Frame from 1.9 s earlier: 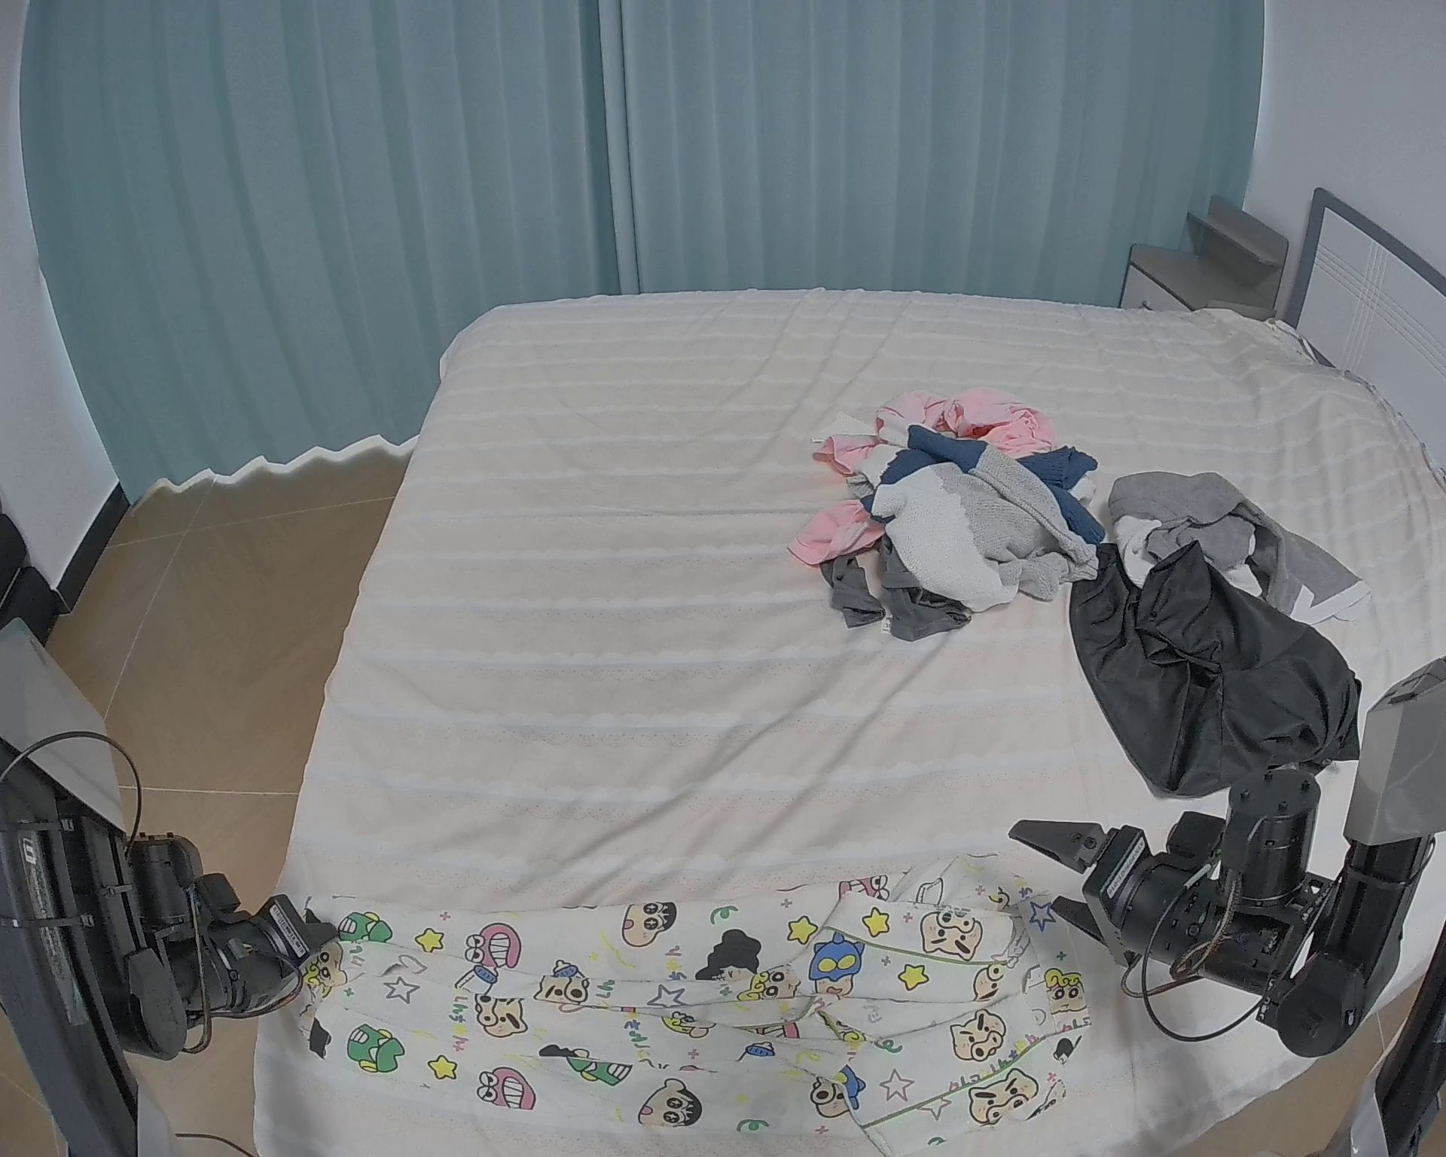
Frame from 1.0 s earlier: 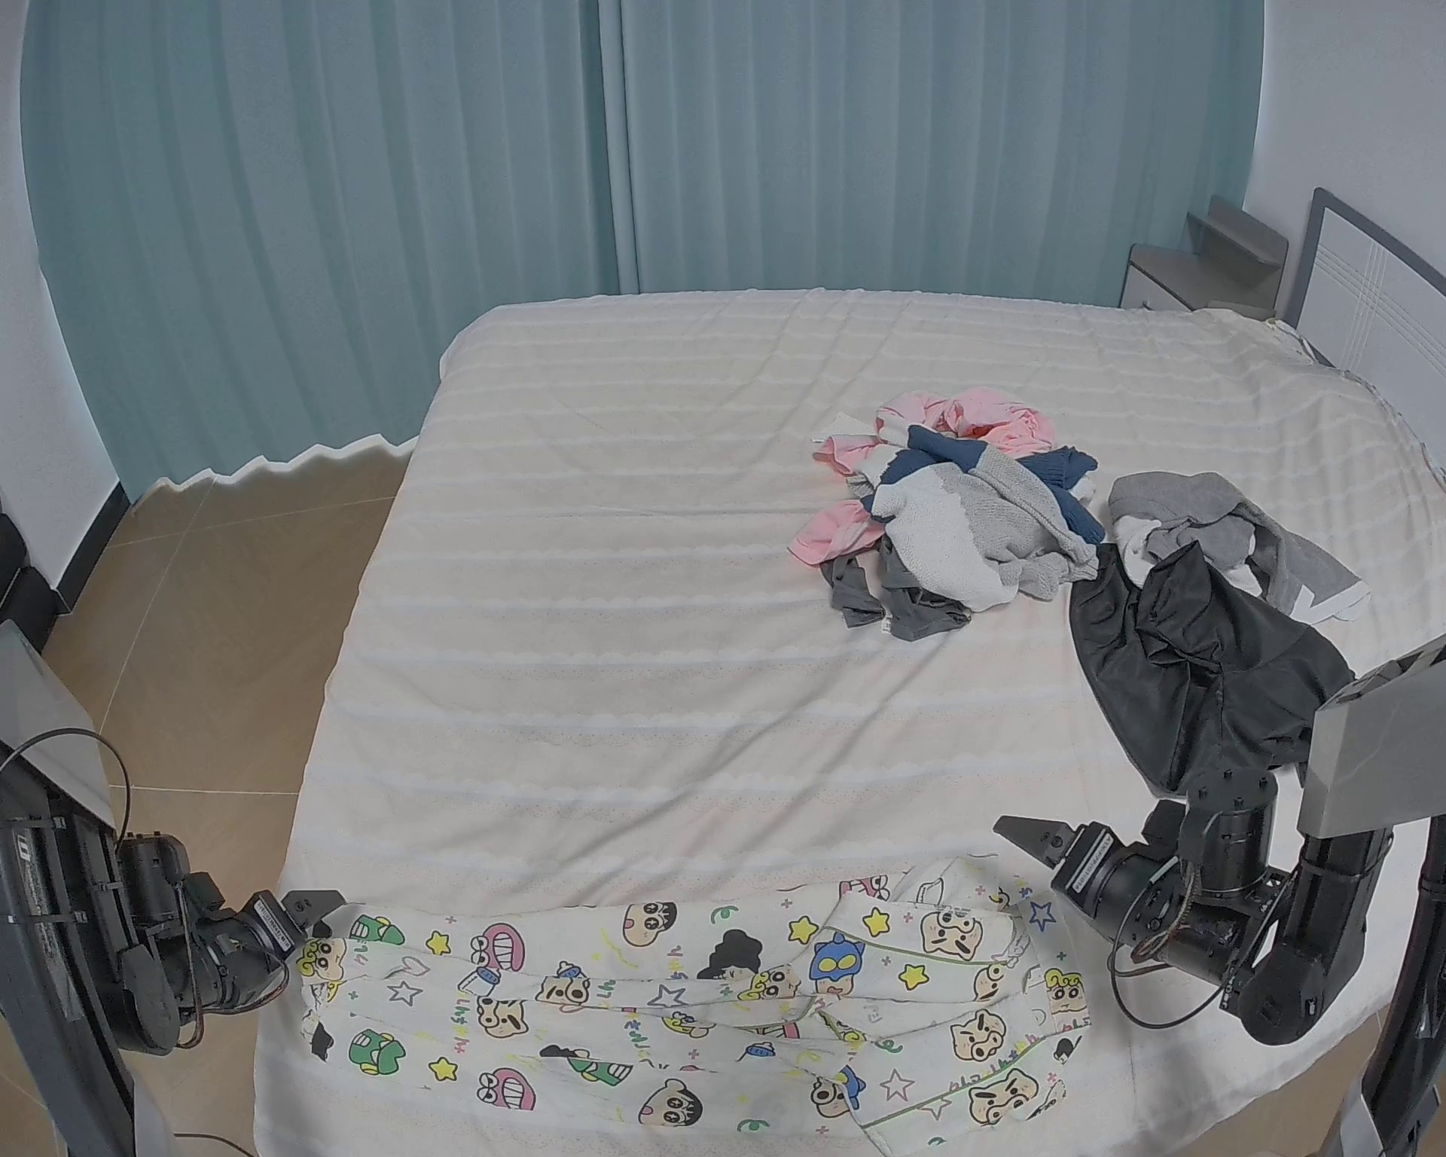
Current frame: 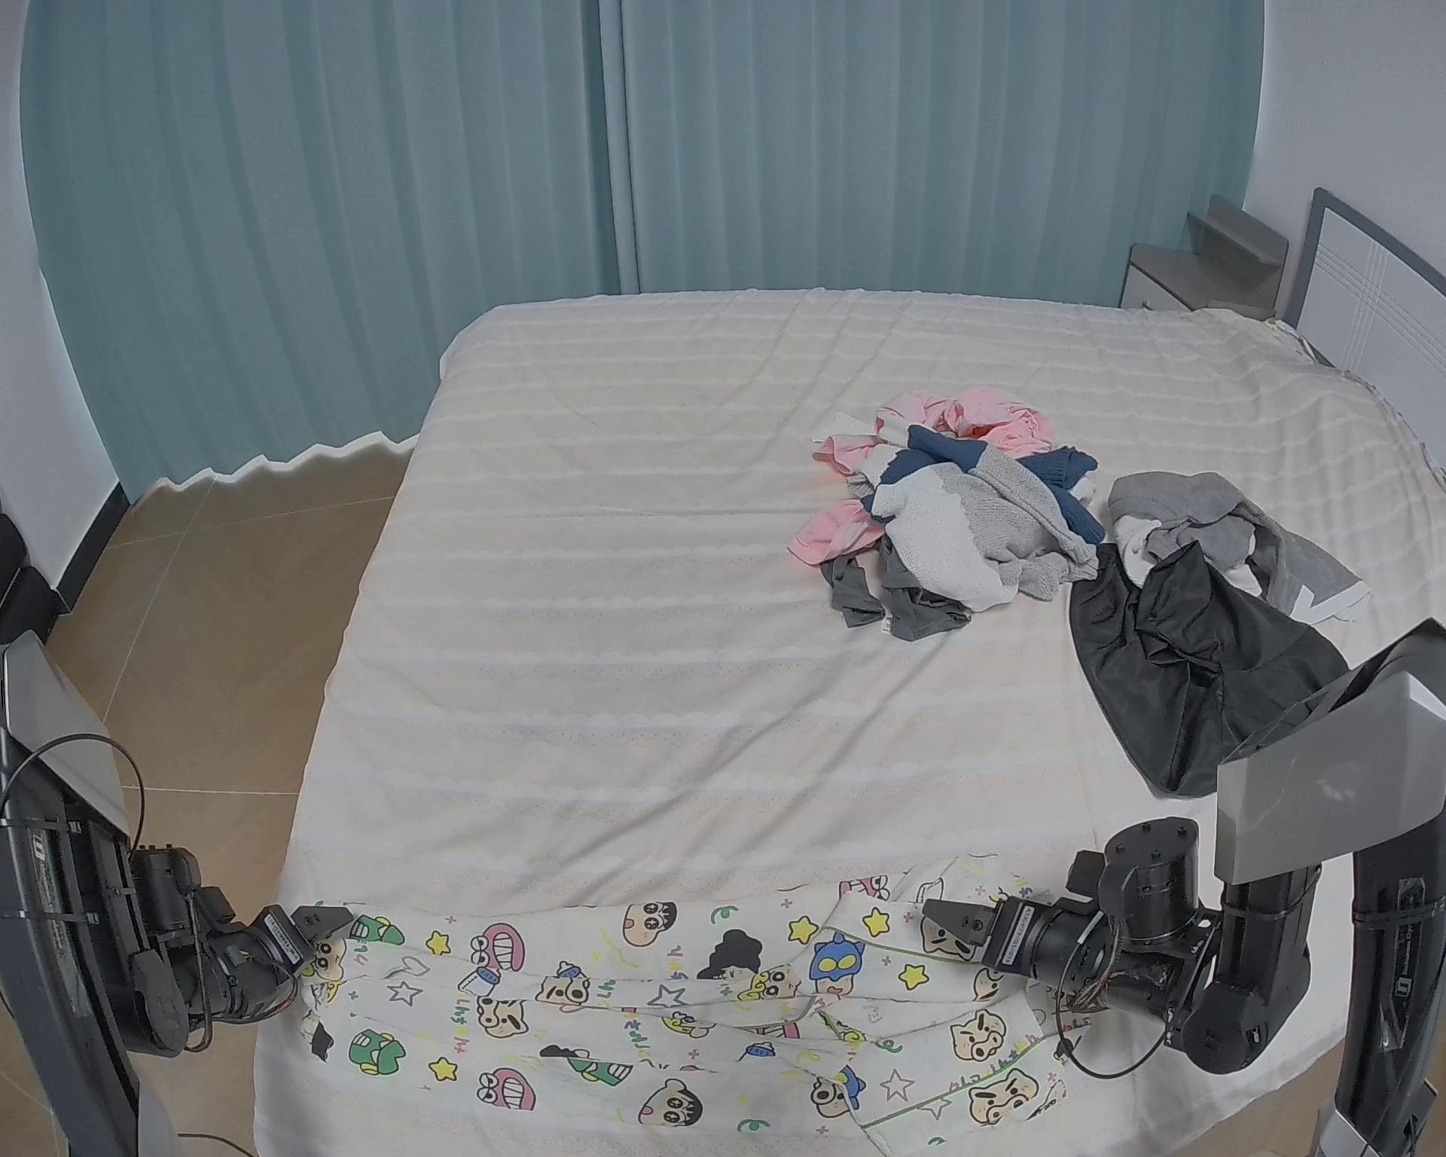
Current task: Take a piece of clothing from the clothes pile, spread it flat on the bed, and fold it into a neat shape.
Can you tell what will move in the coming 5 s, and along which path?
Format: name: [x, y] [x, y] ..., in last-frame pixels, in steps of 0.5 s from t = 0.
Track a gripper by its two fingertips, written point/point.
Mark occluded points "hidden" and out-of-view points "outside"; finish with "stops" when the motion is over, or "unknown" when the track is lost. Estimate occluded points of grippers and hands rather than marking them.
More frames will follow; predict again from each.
white cartoon-print garment: [705, 1003] [705, 1003] [705, 1001] [705, 1000] [705, 1001] [705, 1001] [705, 1000] [704, 981] [703, 953] stops
robot's left gripper: [295, 969]/[343, 916] [295, 968]/[343, 915] [295, 968]/[343, 916] [294, 968]/[343, 916] [294, 969]/[342, 916] [285, 968]/[334, 916] [268, 925]/[318, 880] [265, 941]/[321, 896] [274, 885]/[336, 852] [311, 949]/[386, 945] [297, 855]/[370, 849]
robot's right gripper: [929, 893]/[1007, 914] [978, 891]/[982, 891] [954, 848]/[958, 849] [919, 840]/[986, 843] [958, 890]/[1044, 891] [979, 890]/[1059, 905] [972, 902]/[1054, 915] [972, 904]/[1053, 917] stops

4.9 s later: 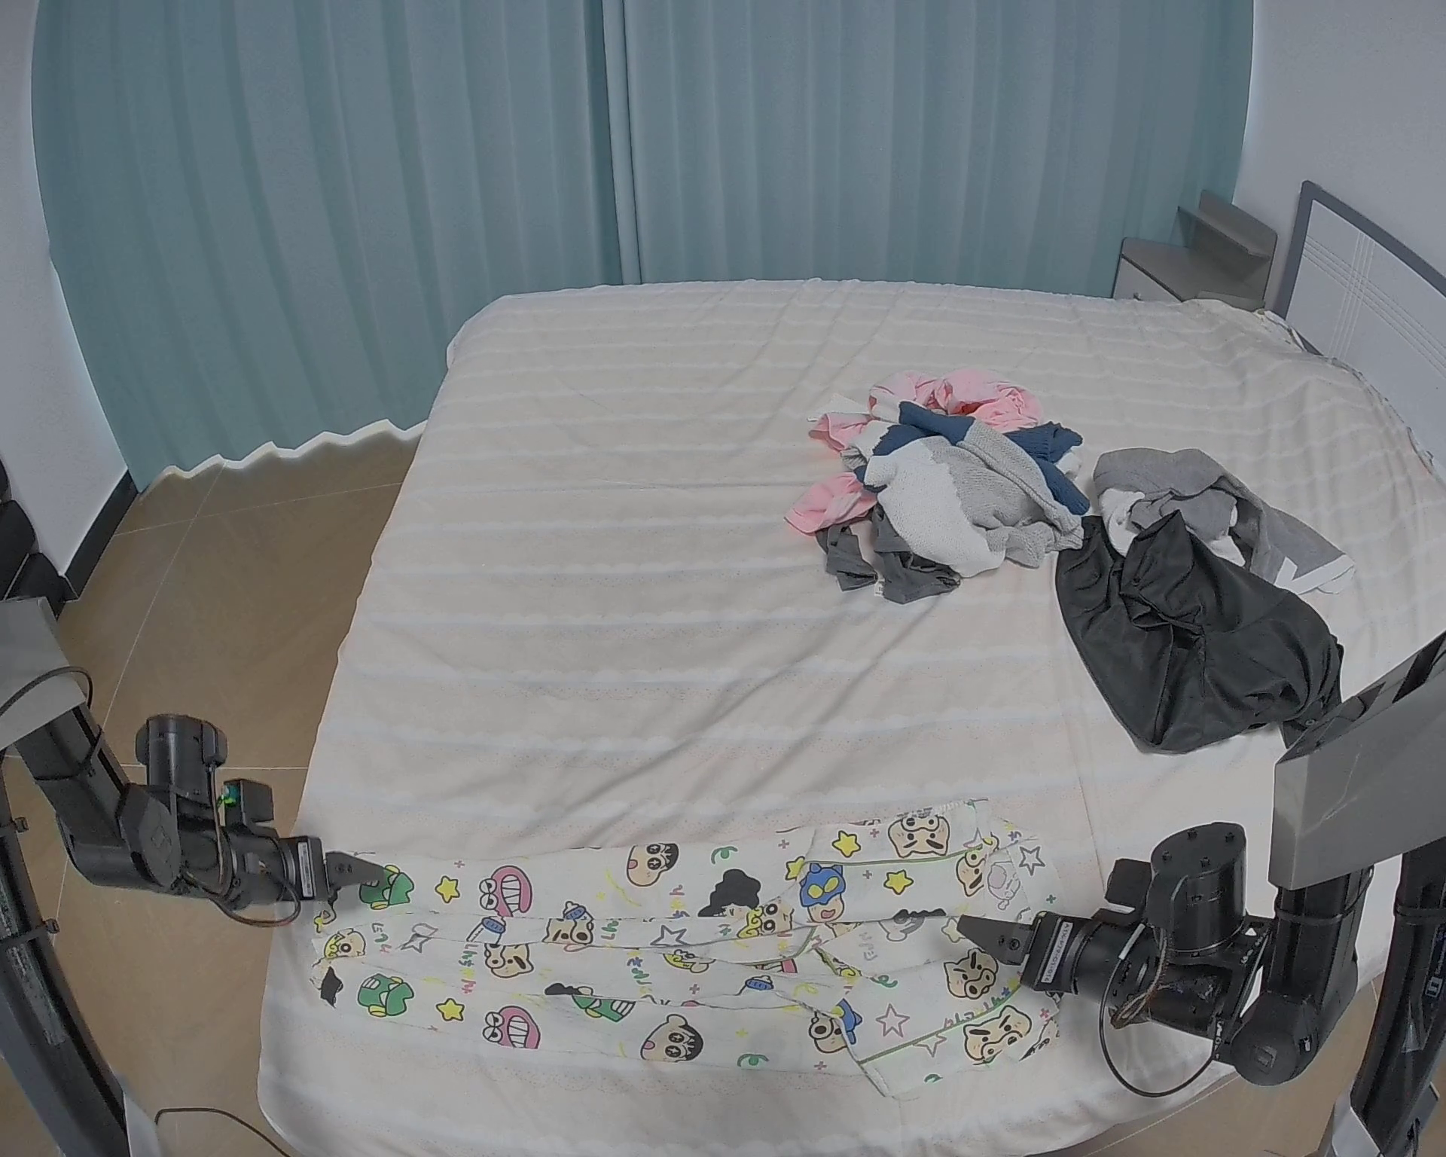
white cartoon-print garment: [703, 951] [703, 951] [703, 951] [698, 951] [666, 949] [598, 939] [521, 925] [512, 923] [554, 927] [601, 931] [610, 938]
robot's left gripper: [301, 879]/[374, 873] [307, 883]/[380, 887] [329, 922]/[403, 928] [366, 939]/[371, 940] [315, 913]/[320, 913] [233, 874]/[237, 873] [146, 822]/[149, 819] [191, 812]/[194, 809] [356, 820]/[363, 818] [595, 851]/[604, 849] [665, 875]/[674, 873]

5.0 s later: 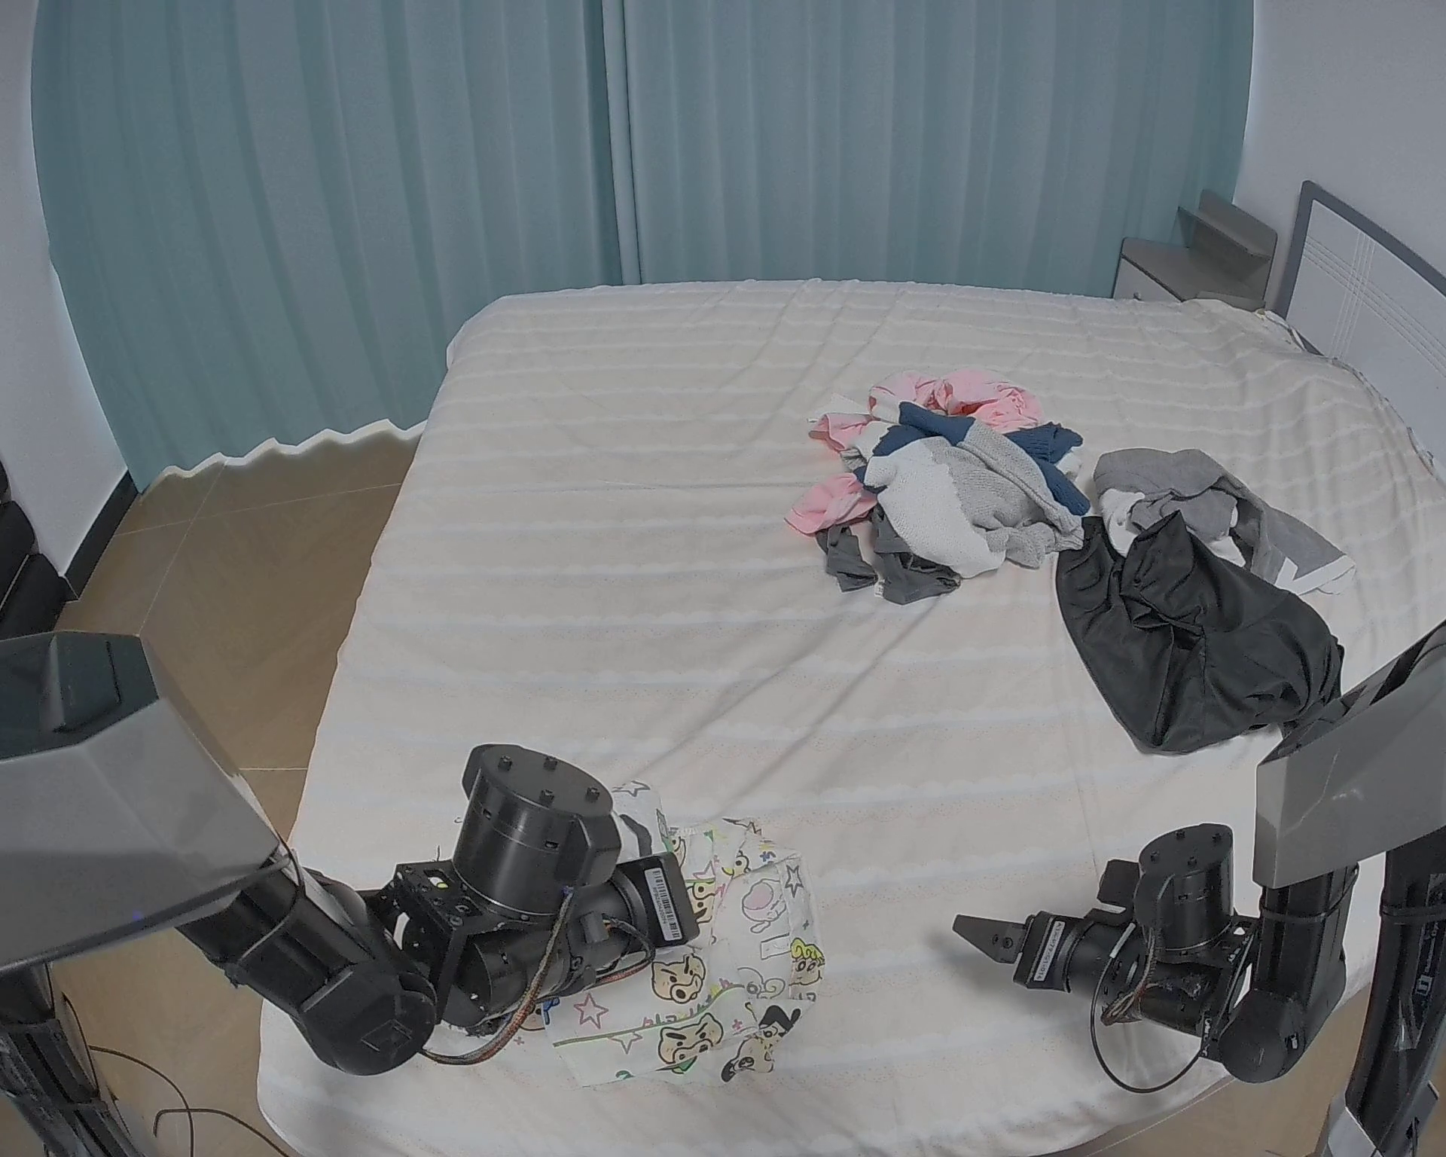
white cartoon-print garment: [610, 938] [612, 942] [612, 942] [612, 942] [614, 922] [615, 907] stops
robot's left gripper: [665, 875]/[674, 873] [603, 862]/[720, 828] [473, 889]/[564, 840] [377, 953]/[424, 884] [366, 959]/[411, 887] stops
robot's right gripper: [960, 909]/[1043, 922] [960, 910]/[1043, 922] [956, 903]/[1038, 915] [820, 898]/[908, 894] [622, 948]/[728, 946] [605, 963]/[707, 958] [622, 955]/[721, 951] [624, 957]/[723, 954] [674, 964]/[682, 964] [717, 976]/[722, 975] [769, 974]/[774, 973]

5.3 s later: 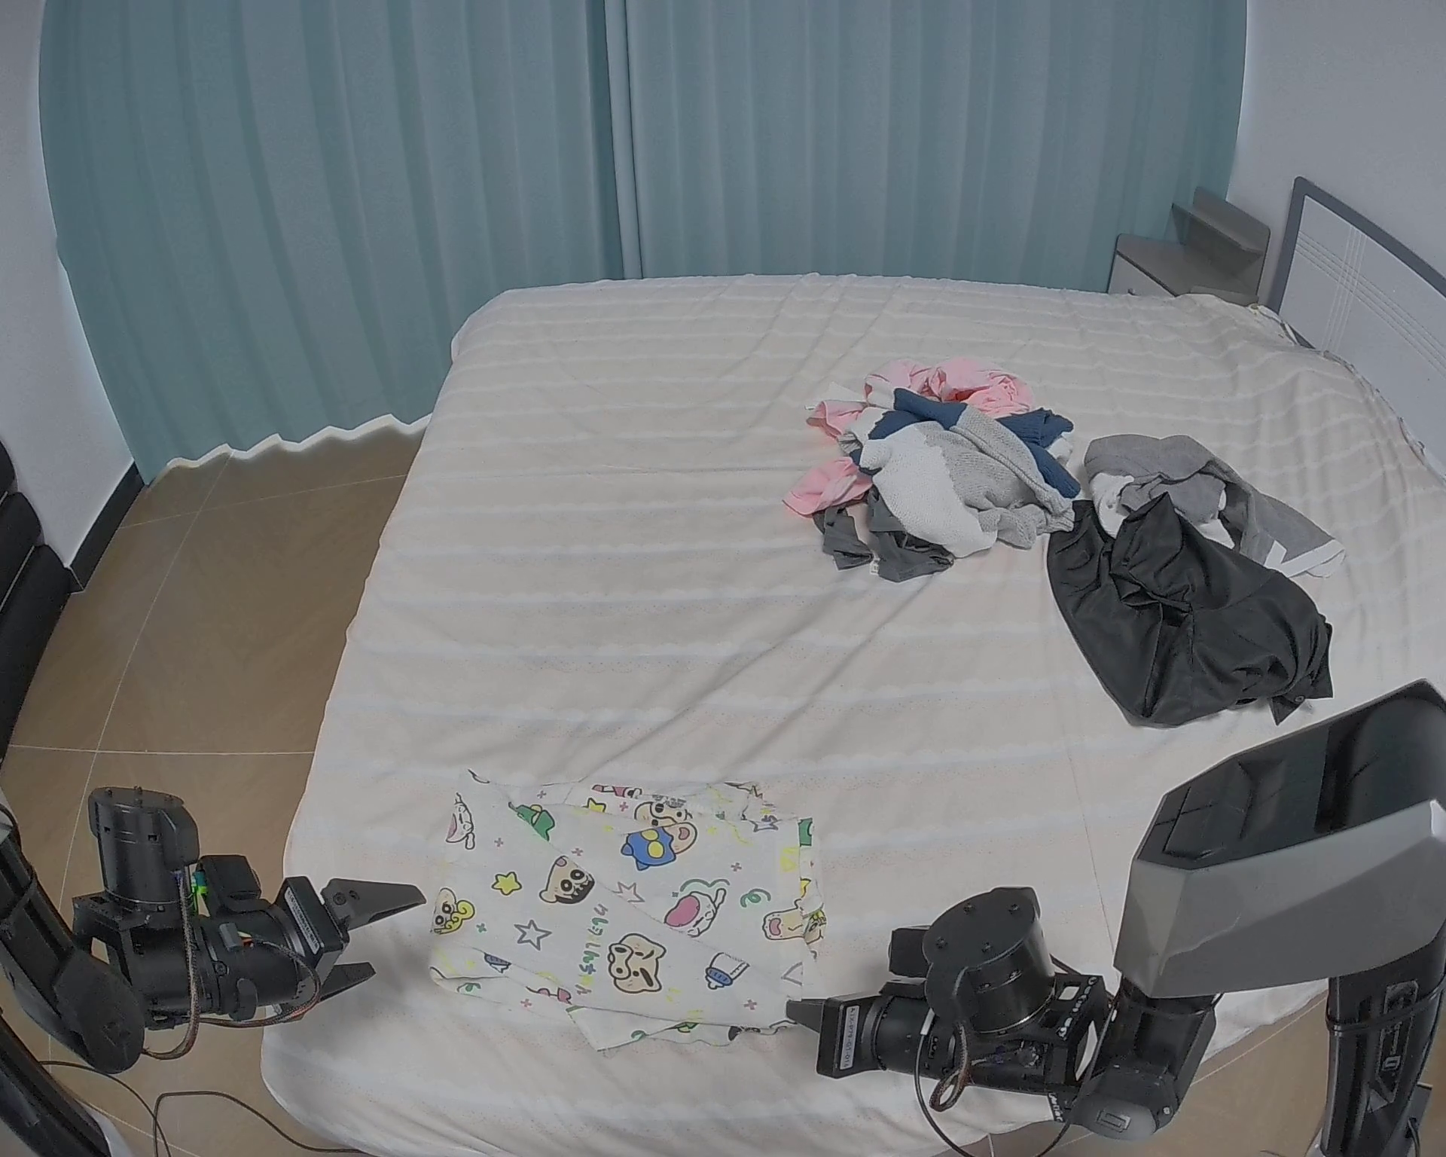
white cartoon-print garment: [630, 908] [630, 911] [629, 911] [634, 913] [705, 913] [728, 917] [734, 922] [734, 922] [734, 922] [732, 922] [723, 927]
robot's left gripper: [368, 965]/[413, 896] [368, 965]/[413, 896] [355, 942]/[405, 874] [353, 925]/[398, 848] [353, 929]/[399, 854] [383, 919]/[442, 859] [457, 905]/[526, 870] [510, 910]/[582, 884] [536, 906]/[616, 886] [554, 911]/[634, 894] [589, 910]/[595, 909]
robot's right gripper: [788, 995]/[793, 994] [792, 1001]/[800, 1000] [774, 977]/[871, 960] [787, 956]/[883, 943] [792, 935]/[888, 925] [875, 902]/[964, 906] [853, 907]/[936, 928] [835, 900]/[916, 921] [812, 906]/[894, 923] [787, 900]/[871, 916] [801, 914]/[811, 916]

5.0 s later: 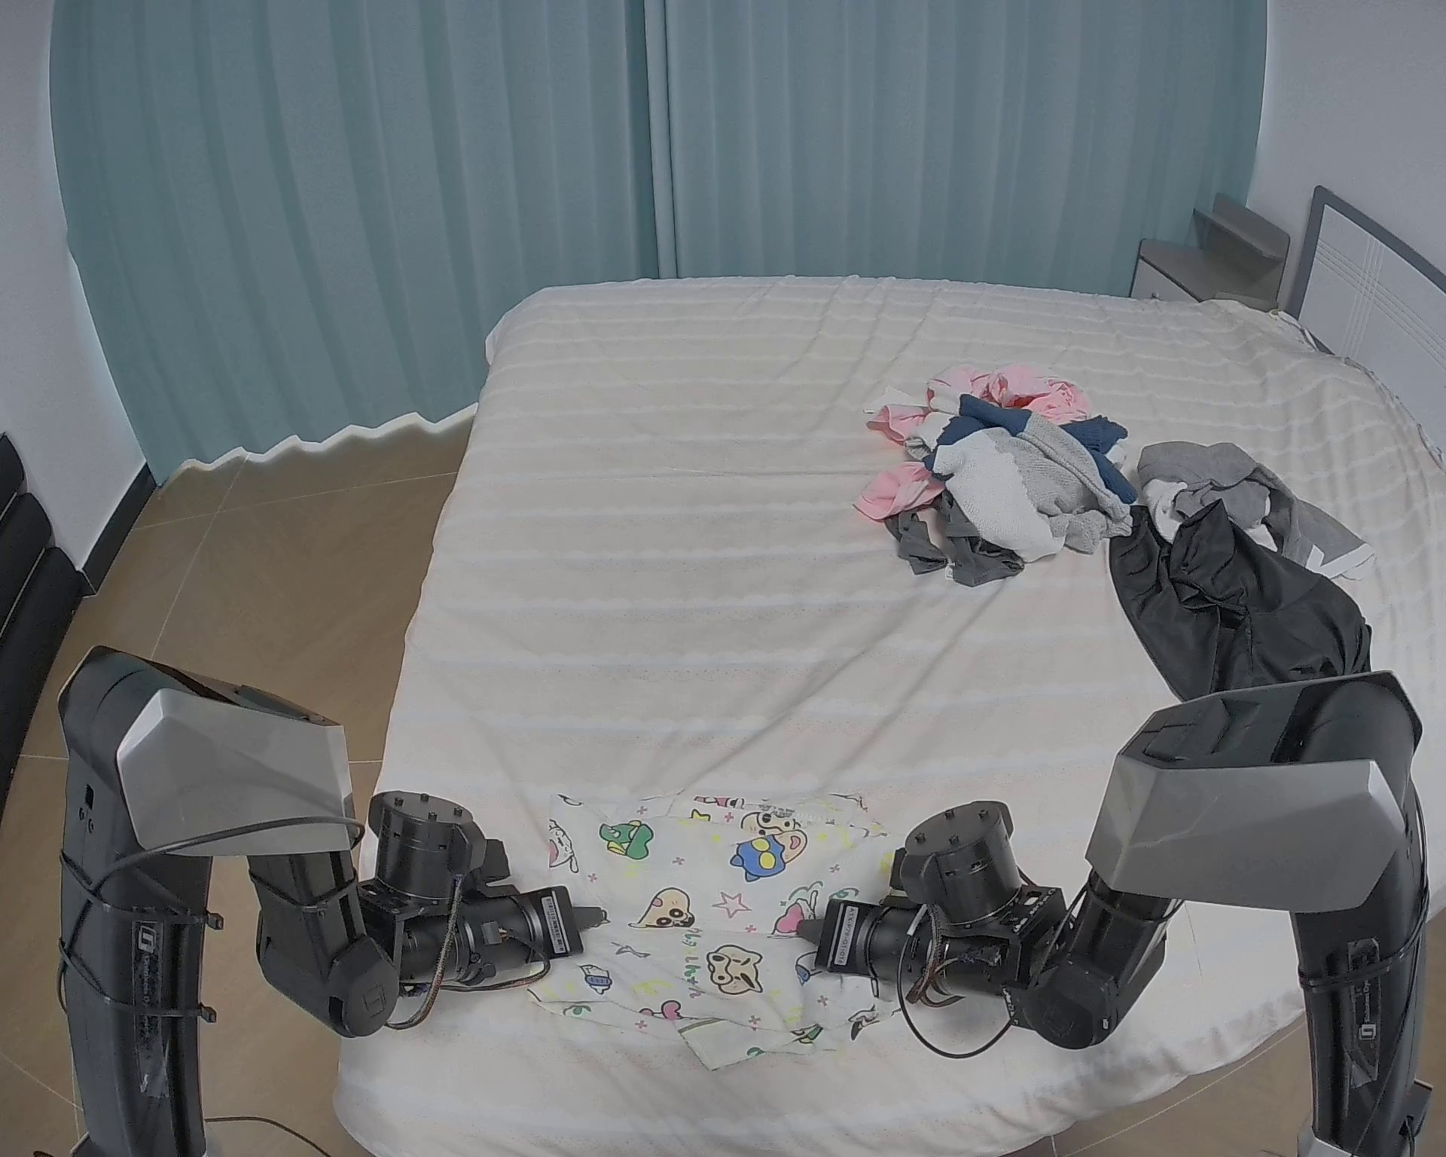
white cartoon-print garment: [723, 927] [737, 911] [752, 896] [773, 884] [778, 879] [792, 877] [806, 877] [811, 880] [806, 893] [800, 931] [789, 944]
robot's left gripper: [589, 910]/[595, 909] [582, 889]/[588, 887] [589, 867]/[595, 864] [613, 842]/[621, 839] [616, 830]/[624, 827] [629, 839]/[636, 835] [640, 843]/[647, 840] [643, 850]/[650, 847] [637, 864]/[644, 861] [632, 922]/[639, 919] [628, 954]/[635, 952]
robot's right gripper: [801, 914]/[811, 916] [810, 877]/[818, 879] [836, 854]/[844, 856] [843, 846]/[852, 848] [847, 839]/[855, 841] [868, 835]/[877, 837] [886, 830]/[894, 832] [894, 826]/[901, 828] [887, 833]/[894, 836] [891, 894]/[899, 895] [903, 925]/[911, 926]

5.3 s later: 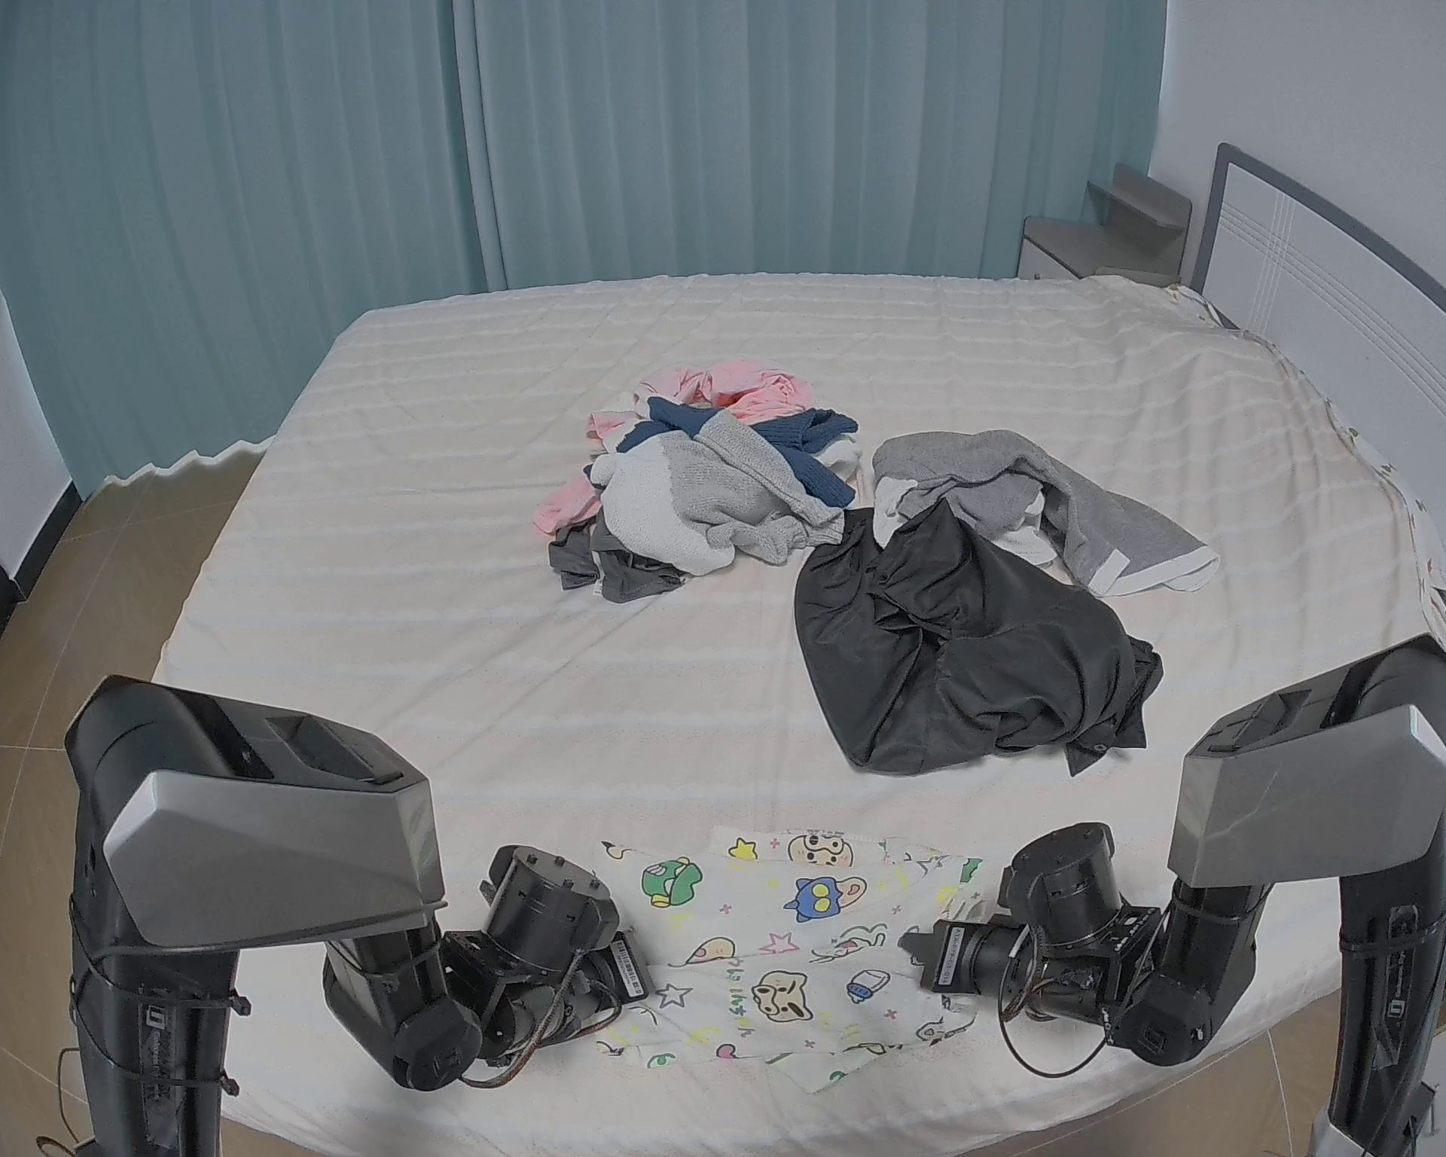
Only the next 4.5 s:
robot's left gripper: [614, 962]/[630, 957] [559, 950]/[656, 914] [497, 879]/[589, 827] [376, 851]/[460, 797] [234, 892]/[301, 857] [34, 946]/[96, 923] outside/[21, 942] [52, 963]/[148, 1010] [69, 972]/[170, 1029] [69, 971]/[170, 1029]
robot's right gripper: [904, 930]/[932, 933] [891, 916]/[982, 926] [977, 865]/[1060, 886] [1101, 817]/[1173, 848] [1245, 830]/[1300, 848] [1362, 912]/[1415, 907] [1339, 981]/[1418, 915] [1336, 1002]/[1413, 923] stops

